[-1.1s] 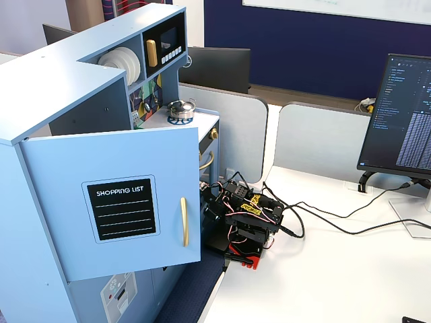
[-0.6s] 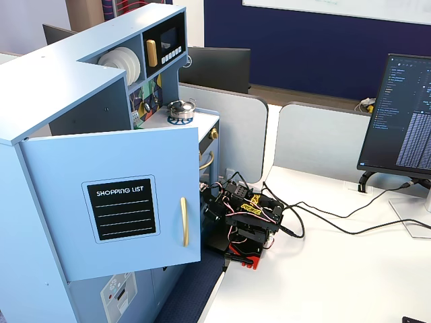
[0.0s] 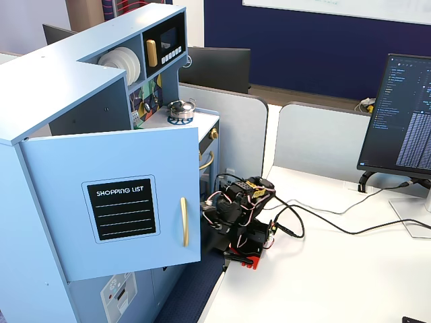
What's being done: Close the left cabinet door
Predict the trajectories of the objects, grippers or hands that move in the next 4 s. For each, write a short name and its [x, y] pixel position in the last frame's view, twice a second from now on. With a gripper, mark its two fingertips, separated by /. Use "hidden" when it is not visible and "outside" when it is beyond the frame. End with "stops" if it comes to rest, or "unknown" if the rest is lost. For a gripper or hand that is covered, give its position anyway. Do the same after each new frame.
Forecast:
blue cabinet door with shopping list: [119, 201] [119, 201] [119, 200] [115, 194] [107, 184] [99, 180] [91, 177] stops
black robot gripper: [197, 242]/[205, 249] [227, 267]/[238, 271] [209, 275]/[221, 279] [176, 271]/[186, 277] [151, 252]/[158, 260] [170, 237]/[177, 246] [190, 221]/[196, 231] [198, 215]/[203, 226] [198, 215]/[203, 226]

